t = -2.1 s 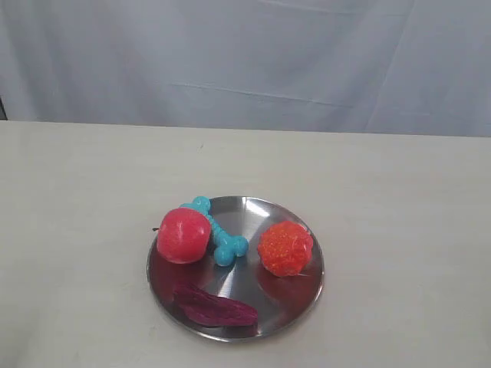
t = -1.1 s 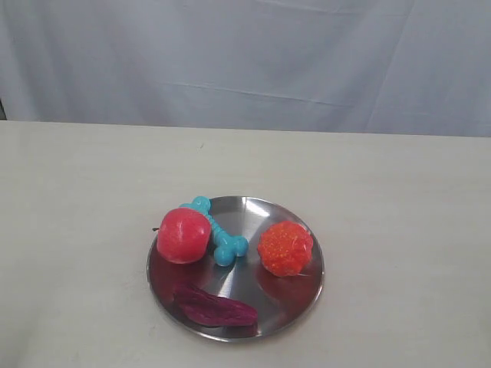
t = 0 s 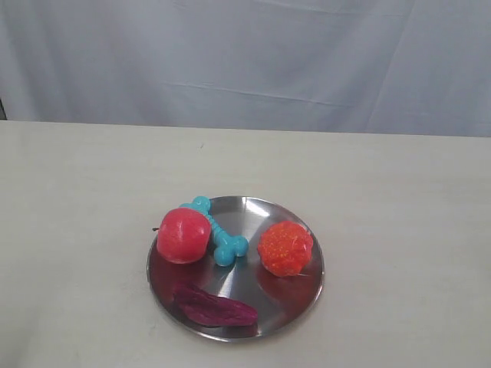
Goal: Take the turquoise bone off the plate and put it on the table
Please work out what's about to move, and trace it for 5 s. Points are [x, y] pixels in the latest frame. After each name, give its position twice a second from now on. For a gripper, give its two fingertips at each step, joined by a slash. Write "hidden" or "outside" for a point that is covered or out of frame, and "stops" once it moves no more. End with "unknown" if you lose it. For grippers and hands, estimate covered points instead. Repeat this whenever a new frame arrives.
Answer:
red toy apple: [183, 235] [183, 235] [183, 235] [183, 235] [183, 235] [183, 235] [181, 237] [178, 238] [176, 240] stops
robot's right gripper: outside outside [310, 153]/[310, 153] [271, 177]/[271, 177] [241, 204]/[241, 204] [227, 213]/[227, 213] [213, 223]/[230, 211] [211, 231]/[235, 213] [209, 235]/[232, 217] [207, 242]/[231, 224] [204, 241]/[228, 223]

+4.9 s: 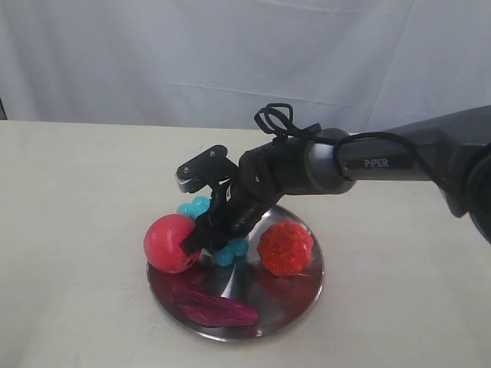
turquoise toy bone: [213, 229] [214, 229] [215, 207] [249, 173] [353, 171] [399, 203] [370, 233] [360, 251] [361, 262] stops
robot's right gripper: [204, 241]/[228, 223] [209, 237]/[223, 227] [207, 221]/[222, 210] [229, 174]/[248, 165] [346, 171]/[369, 163] [406, 210]/[432, 206] [362, 237]/[385, 235] [352, 253]/[373, 251] [353, 264]/[374, 262] stops

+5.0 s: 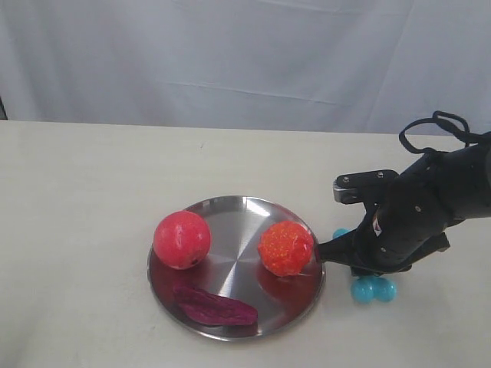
robot's right gripper: [353, 266]/[375, 263] [346, 266]/[380, 262] [345, 257]/[383, 253] [400, 219]/[450, 216] outside outside outside outside outside outside outside

